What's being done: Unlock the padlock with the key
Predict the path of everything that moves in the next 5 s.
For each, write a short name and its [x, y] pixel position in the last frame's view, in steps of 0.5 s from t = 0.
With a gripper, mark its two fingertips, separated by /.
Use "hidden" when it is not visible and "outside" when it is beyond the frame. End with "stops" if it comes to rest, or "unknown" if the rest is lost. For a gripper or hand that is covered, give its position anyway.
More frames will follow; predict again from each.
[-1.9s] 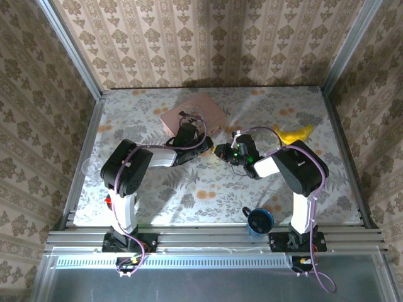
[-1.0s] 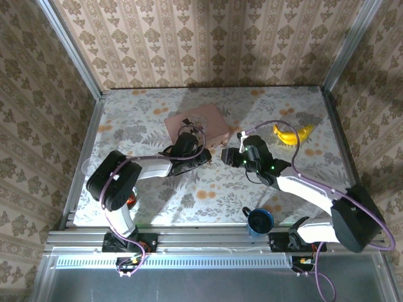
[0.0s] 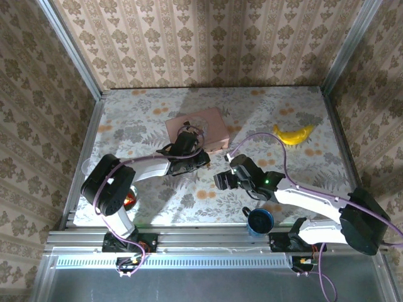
robot's right gripper: [218, 177]/[235, 170] [213, 176]/[227, 168] [209, 172]/[217, 167] [204, 169]/[212, 165] [203, 168]/[210, 163] [202, 166]/[209, 162] [207, 167]/[213, 164] [205, 164]/[211, 161] [207, 159]/[207, 159] [208, 160]/[208, 160] [210, 160]/[210, 160]

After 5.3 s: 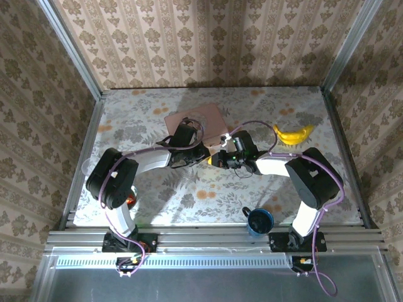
robot's left gripper: [208, 157]/[210, 156] [208, 157]/[209, 157] [208, 158]/[210, 157] [209, 159]/[211, 158] [208, 163]/[214, 160] [190, 161]/[208, 153] [151, 149]/[170, 140] [148, 149]/[166, 139] [152, 146]/[169, 137] [162, 149]/[177, 142] [167, 147]/[180, 142]
robot's right gripper: [211, 161]/[211, 161] [210, 161]/[210, 161] [211, 162]/[211, 162] [212, 163]/[213, 163] [220, 162]/[221, 162] [217, 154]/[222, 154] [212, 145]/[217, 144] [213, 148]/[218, 147] [211, 148]/[216, 147] [209, 150]/[214, 149] [207, 152]/[212, 151]

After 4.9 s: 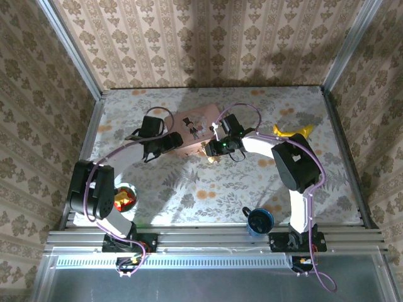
brass padlock: [208, 153] [208, 153] [207, 153] [208, 152] [208, 151] [207, 151] [208, 151] [210, 151] [215, 149] [219, 150] [227, 153]
small silver key: [214, 164] [212, 164] [208, 165] [206, 163] [204, 163] [201, 161] [201, 160] [203, 160] [206, 157] [210, 158] [218, 160]
robot's left gripper: [166, 148]/[180, 142] [168, 147]/[181, 141] [172, 146]/[183, 141] [174, 146]/[183, 141] [176, 146]/[184, 141] [177, 146]/[185, 142] [178, 146]/[185, 142] [180, 147]/[186, 143] [181, 147]/[187, 144] [181, 147]/[185, 144] [165, 146]/[174, 139]
robot's right gripper: [207, 152]/[212, 151] [207, 151]/[209, 151] [208, 151]/[208, 151] [210, 150]/[210, 150] [210, 149]/[210, 149] [209, 149]/[209, 149] [210, 148]/[210, 148] [213, 149]/[213, 149] [219, 147]/[219, 147] [223, 151]/[223, 151] [229, 148]/[229, 148]

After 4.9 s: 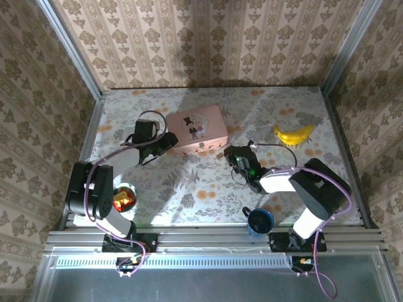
brass padlock: [225, 153] [234, 153] [239, 157] [241, 159] [243, 160] stops
small silver key: [216, 159] [227, 161] [235, 168] [239, 171] [242, 172] stops
robot's left gripper: [169, 146]/[176, 140] [163, 136]/[174, 128] [171, 126]/[178, 120] [169, 125]/[178, 116] [149, 128]/[162, 115] [130, 138]/[145, 124] [119, 147]/[138, 137] [121, 144]/[142, 140] [131, 138]/[153, 143] [128, 143]/[148, 146] [128, 140]/[148, 143]
robot's right gripper: [227, 149]/[227, 149] [235, 148]/[235, 148] [243, 154]/[243, 154] [240, 156]/[240, 156] [245, 157]/[246, 158] [246, 157]/[252, 159] [254, 140]/[275, 144] [265, 143]/[288, 146] [267, 141]/[290, 142] [264, 140]/[287, 138] [268, 142]/[289, 140]

